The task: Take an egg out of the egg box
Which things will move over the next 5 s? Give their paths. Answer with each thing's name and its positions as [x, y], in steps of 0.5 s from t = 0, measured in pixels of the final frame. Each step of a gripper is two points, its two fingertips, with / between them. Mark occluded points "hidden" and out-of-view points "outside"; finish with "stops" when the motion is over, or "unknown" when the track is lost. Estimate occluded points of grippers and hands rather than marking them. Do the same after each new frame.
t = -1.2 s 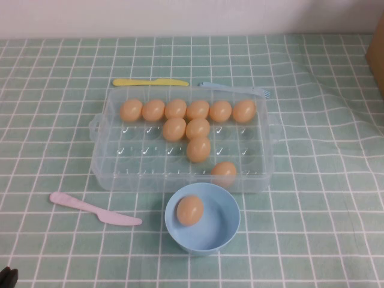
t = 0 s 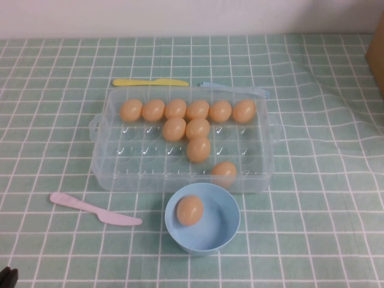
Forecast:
brown egg: [224, 174] [224, 174] [224, 174] [224, 174] [224, 174] [224, 174] [224, 174] [224, 174] [224, 174] [224, 173] [225, 164]
robot's right gripper: outside outside outside [368, 248]/[368, 248] [262, 167]/[262, 167] [221, 156]/[237, 150] [210, 161]/[237, 155] [212, 161]/[239, 156] [210, 168]/[240, 163] [210, 172]/[240, 167] [211, 170]/[233, 167]

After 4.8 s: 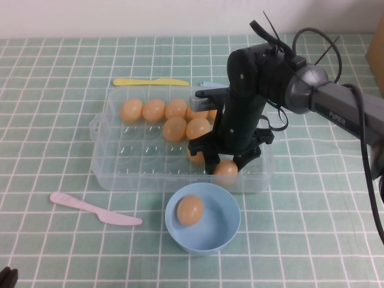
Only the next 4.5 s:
brown egg: [225, 172] [226, 151] [227, 170] [216, 206] [215, 213] stops
robot's right gripper: [211, 171]/[234, 168] [212, 148]/[235, 144] [210, 168]/[235, 160] [200, 209]/[222, 200] [197, 211]/[221, 201] [210, 198]/[225, 190] [290, 233]/[291, 233] [310, 270]/[310, 270] [370, 251]/[370, 251] outside

